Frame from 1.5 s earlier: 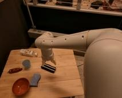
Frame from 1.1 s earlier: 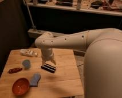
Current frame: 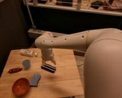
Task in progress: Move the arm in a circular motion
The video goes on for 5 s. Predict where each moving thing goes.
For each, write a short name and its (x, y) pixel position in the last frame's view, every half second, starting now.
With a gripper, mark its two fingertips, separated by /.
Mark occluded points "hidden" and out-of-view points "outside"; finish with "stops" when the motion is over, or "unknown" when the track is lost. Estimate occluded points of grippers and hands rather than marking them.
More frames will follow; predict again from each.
robot's right gripper: (43, 64)/(55, 63) (43, 64)/(55, 63) (38, 59)/(49, 58) (41, 51)/(51, 49) (52, 50)/(62, 49) (60, 59)/(71, 60) (46, 63)/(57, 62) (34, 58)/(44, 54) (44, 47)/(54, 43) (62, 52)/(73, 51) (65, 72)/(77, 72)

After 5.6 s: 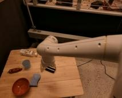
robot's right gripper: (40, 70)/(52, 65) (36, 52)/(45, 46) (55, 46)/(64, 43) (69, 53)/(79, 53) (53, 64)/(63, 60) (33, 62)/(42, 55) (42, 49)/(51, 44) (60, 51)/(70, 49) (61, 58)/(71, 56) (47, 71)/(58, 65) (35, 61)/(45, 55)

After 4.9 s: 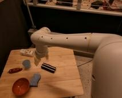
robot's right gripper: (36, 65)/(46, 58) (39, 51)/(48, 46) (60, 50)/(70, 49) (64, 57)/(74, 56) (48, 70)/(58, 64) (33, 64)/(42, 56) (38, 50)/(47, 46) (55, 48)/(64, 46) (62, 55)/(73, 53) (54, 64)/(66, 60) (35, 64)/(44, 56)

